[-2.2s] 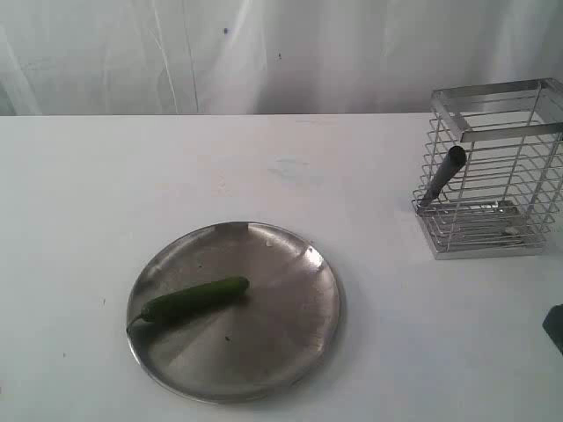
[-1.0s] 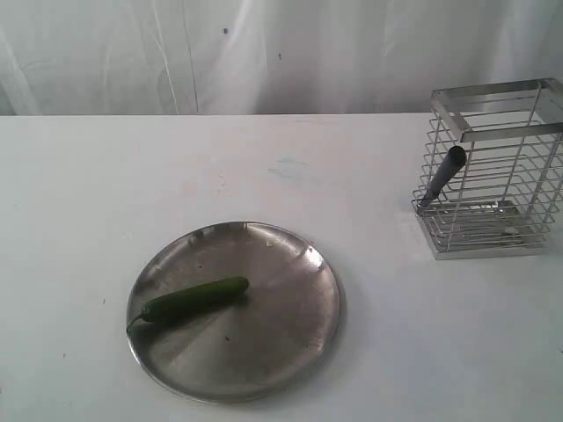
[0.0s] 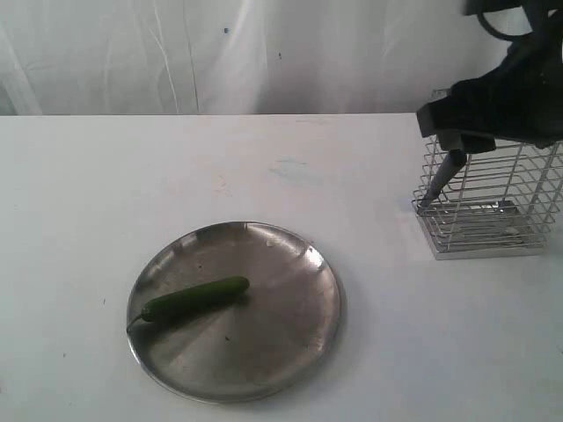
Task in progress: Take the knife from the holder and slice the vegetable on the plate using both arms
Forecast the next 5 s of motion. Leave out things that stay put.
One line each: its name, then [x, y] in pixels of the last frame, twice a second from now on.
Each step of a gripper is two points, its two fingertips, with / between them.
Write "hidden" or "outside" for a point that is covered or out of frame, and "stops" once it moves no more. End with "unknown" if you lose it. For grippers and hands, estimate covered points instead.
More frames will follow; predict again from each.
black knife: [442, 178] [442, 177] [441, 176] [442, 172] [451, 167] [488, 136] [507, 114] [452, 132] [362, 202] [342, 265] [336, 293]
robot's right gripper: [437, 150]/[494, 139] [423, 168]/[474, 156] [416, 184]/[448, 176] [414, 167]/[445, 160] [437, 161]/[453, 156] [482, 122]/[502, 118] [514, 97]/[536, 93] [479, 90]/[501, 86] [361, 197]/[379, 191] [333, 284]/[347, 276] [345, 345]/[358, 336]

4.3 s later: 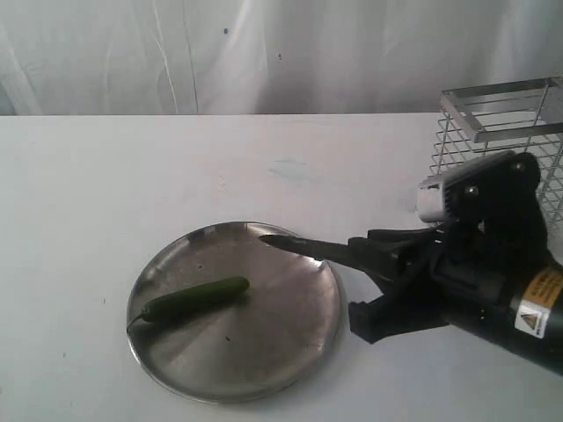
black knife: [345, 254] [339, 282] [333, 310] [325, 329] [321, 332] [321, 332] [319, 328] [316, 320] [313, 312] [304, 309] [288, 312]
robot's right gripper: [348, 255]/[364, 247] [337, 324]/[351, 316] [348, 357]/[361, 348] [354, 373]/[367, 364] [353, 393]/[366, 382] [353, 394]/[367, 383] [343, 387]/[357, 376] [345, 397]/[360, 383] [346, 395]/[359, 384] [372, 416]/[387, 403] [317, 373]/[333, 360]

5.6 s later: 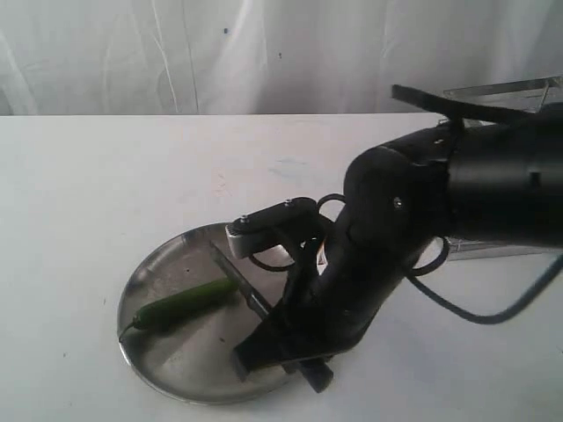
black knife: [268, 316] [270, 313] [272, 310] [269, 320] [263, 323] stops
green cucumber: [184, 303] [184, 303] [184, 303] [184, 303] [184, 303] [191, 310] [201, 319] stops
robot's left gripper: outside outside outside/[7, 323] [91, 260]/[127, 263] [155, 248]/[188, 253] [160, 243]/[192, 248] [162, 230]/[194, 230] [181, 234]/[211, 234] [201, 236]/[229, 236] [200, 245]/[228, 246] [195, 241]/[222, 245]
robot's right gripper: [284, 372]/[300, 361] [298, 364]/[314, 354] [294, 360]/[311, 350] [283, 383]/[300, 375] [278, 381]/[295, 372] [273, 381]/[289, 373] [275, 384]/[291, 376] stops

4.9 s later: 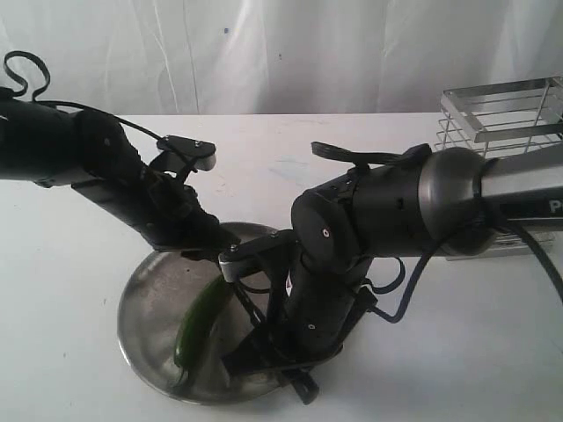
black knife: [261, 325] [261, 326] [267, 336] [268, 335] [271, 334] [298, 347] [318, 339] [316, 342] [308, 348] [296, 337] [285, 314]
green cucumber: [201, 319] [198, 313] [199, 322] [199, 322] [203, 321] [210, 324] [215, 315] [217, 315] [219, 317] [217, 317] [213, 316]
robot's left gripper: [194, 244]/[222, 248] [193, 263]/[220, 267] [196, 223]/[223, 229] [195, 246]/[221, 252] [196, 266]/[222, 271] [189, 255]/[214, 262] [178, 260]/[204, 268] [186, 264]/[212, 270] [187, 286]/[222, 295] [188, 301]/[225, 307] [187, 301]/[223, 307]
robot's right gripper: [278, 386]/[293, 376] [278, 387]/[294, 378] [284, 393]/[300, 383] [287, 393]/[302, 382] [294, 398]/[310, 387] [335, 413]/[349, 400] [361, 390]/[374, 377] [338, 409]/[352, 397] [340, 418]/[355, 405] [321, 399]/[335, 387] [325, 369]/[337, 356]

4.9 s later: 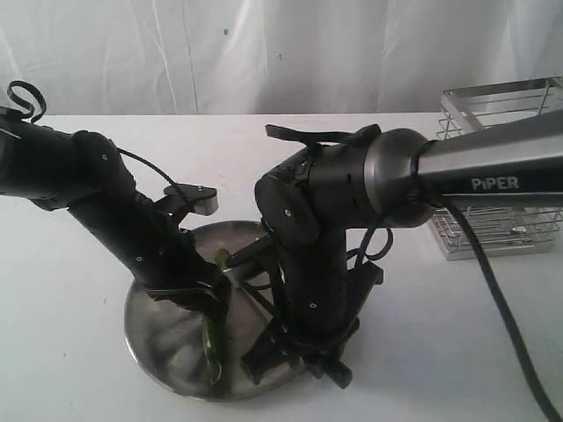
black knife: [283, 319] [293, 295] [289, 290] [277, 298] [268, 302] [268, 299] [267, 303] stops
robot's left gripper: [187, 301]/[223, 307] [171, 290]/[206, 301] [140, 250]/[177, 259] [150, 242]/[188, 247] [154, 250]/[191, 253] [155, 246]/[192, 250] [155, 245]/[192, 248] [155, 245]/[192, 248] [156, 242]/[193, 245] [165, 242]/[202, 241] [170, 263]/[205, 263]
robot's right gripper: [316, 378]/[329, 366] [338, 328]/[349, 315] [337, 334]/[345, 318] [317, 353]/[326, 338] [310, 349]/[319, 334] [312, 342]/[321, 328] [311, 344]/[320, 330] [304, 352]/[314, 338] [306, 353]/[316, 339] [308, 355]/[318, 341] [311, 357]/[320, 343]

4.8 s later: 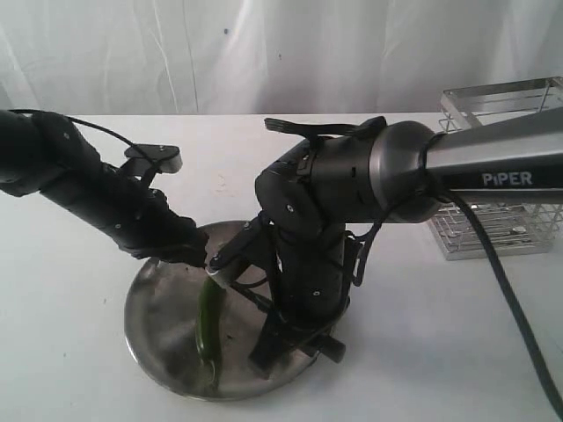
robot's left gripper: [167, 249]/[204, 250] [168, 237]/[204, 238] [172, 242]/[207, 244] [166, 250]/[202, 254] [161, 253]/[197, 257] [161, 253]/[197, 257] [162, 252]/[198, 255] [164, 269]/[199, 272] [163, 248]/[199, 252] [185, 261]/[218, 264] [198, 274]/[231, 278]

